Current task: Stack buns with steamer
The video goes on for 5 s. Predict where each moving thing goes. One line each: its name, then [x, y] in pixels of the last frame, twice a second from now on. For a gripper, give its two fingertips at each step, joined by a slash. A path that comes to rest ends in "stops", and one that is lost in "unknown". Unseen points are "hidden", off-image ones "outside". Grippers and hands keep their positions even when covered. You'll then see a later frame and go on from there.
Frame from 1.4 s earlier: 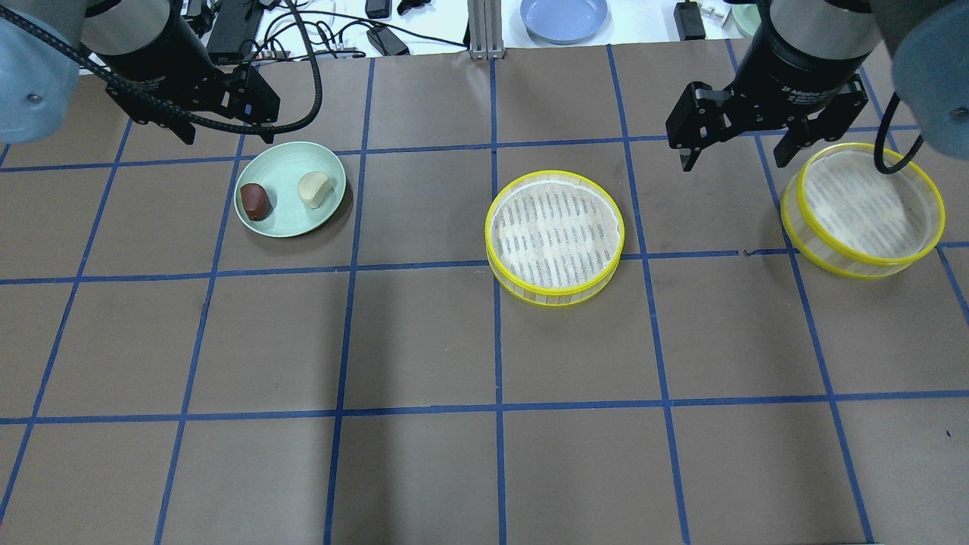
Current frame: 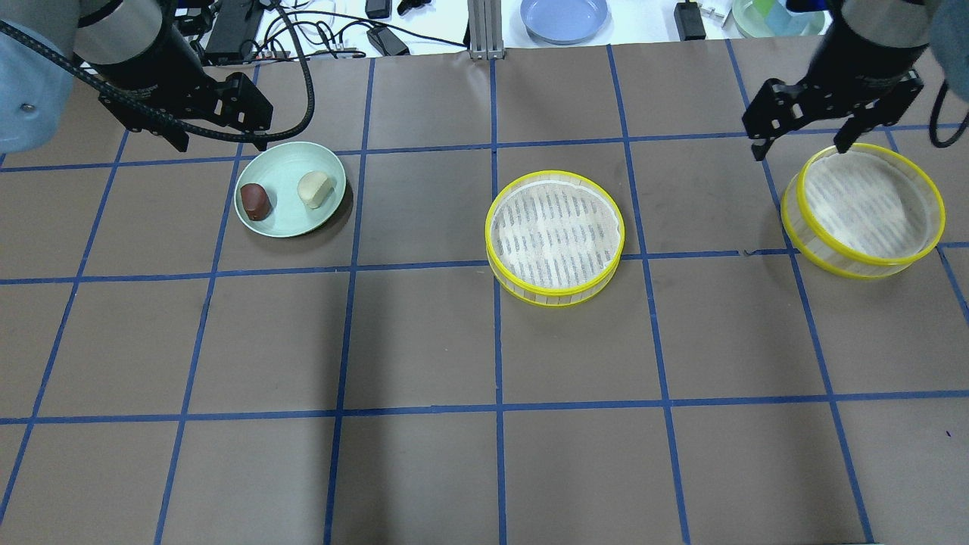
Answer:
white bun: [315, 188] [315, 188] [315, 188] [313, 183] [308, 172] [304, 162] [362, 160] [445, 161] [501, 190] [510, 220] [509, 232]
yellow-rimmed steamer tray: [863, 210] [863, 210] [863, 210] [866, 212] [873, 216] [879, 220] [880, 212] [879, 200] [877, 195] [875, 192] [864, 186]
robot's left gripper: [188, 148]/[261, 147] [200, 149]/[266, 146] [242, 151]/[297, 153] [281, 171]/[325, 177] [298, 192]/[329, 197] [302, 166]/[311, 167] [350, 135]/[357, 135] [447, 150]/[452, 149] [509, 195]/[513, 193] [502, 228]/[531, 219] [491, 228]/[542, 211]
robot's right gripper: [777, 154]/[853, 147] [927, 169]/outside [946, 202]/outside [925, 214]/outside [930, 217]/[958, 216] [940, 216]/[946, 216] [945, 197]/[950, 196] [943, 182]/[948, 181] [940, 183]/[945, 182] [941, 183]/[947, 182] [936, 175]/[942, 174]

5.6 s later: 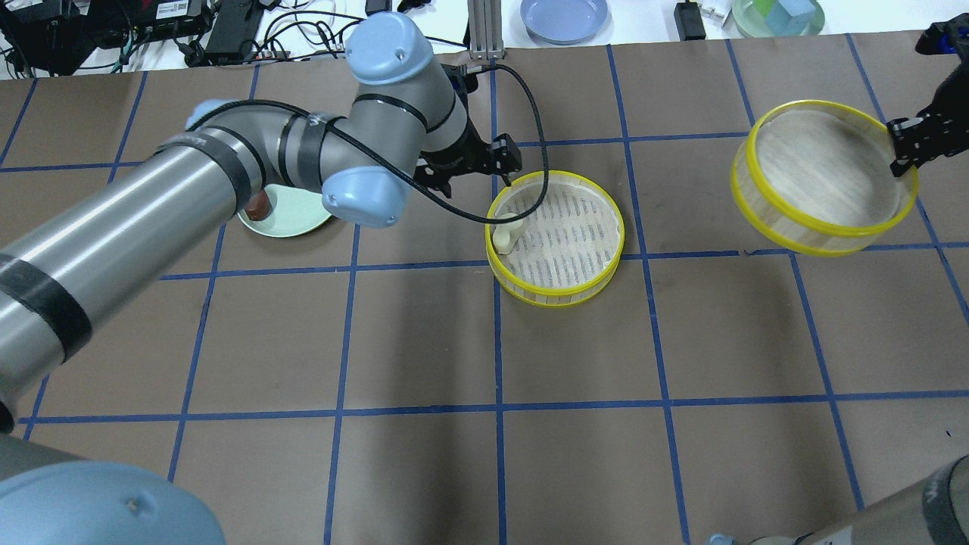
brown bun: [256, 200] [256, 200] [256, 200] [256, 200] [256, 200] [256, 200] [255, 200] [251, 193] [280, 174] [329, 167] [413, 179]
yellow-rimmed steamer tray: [824, 177] [691, 188] [589, 203] [562, 209] [559, 211] [559, 214] stops
robot's left gripper: [455, 197]/[509, 185] [300, 140]/[357, 143] [218, 155]/[270, 165] [216, 194]/[264, 203] [228, 207]/[272, 214] [234, 200]/[272, 205] [247, 201]/[263, 203] [248, 189]/[254, 190] [267, 165]/[273, 165] [339, 156]/[344, 155] [422, 168]/[426, 166]
robot's right gripper: [896, 172]/[902, 172] [771, 186]/[777, 187] [653, 208]/[659, 209] [632, 214]/[637, 215] [627, 215]/[633, 216] [628, 219]/[633, 219] [627, 222]/[633, 223] [626, 224]/[632, 224] [626, 224]/[631, 224] [609, 216]/[656, 220] [669, 171]/[735, 173]

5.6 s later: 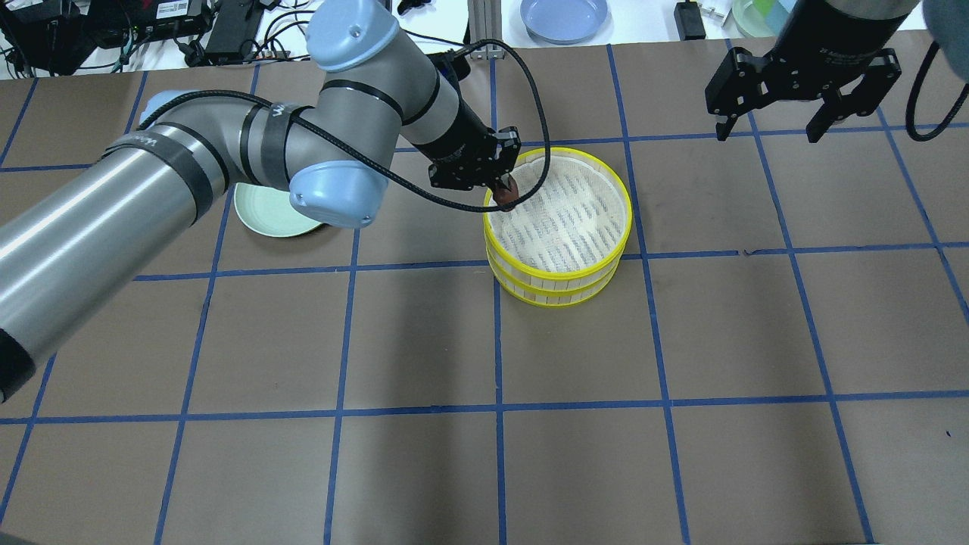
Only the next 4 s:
brown bun: [506, 192] [532, 213] [549, 205] [533, 221] [524, 230] stops
robot's left gripper: [509, 197]/[513, 195] [521, 219]/[538, 212] [499, 218]/[553, 197] [482, 202]/[539, 184] [400, 171]/[463, 165] [269, 147]/[340, 141] [175, 164]/[254, 163] [167, 178]/[246, 178] [165, 185]/[244, 185]
robot's right gripper: [720, 135]/[805, 136] [696, 136]/[783, 133] stops

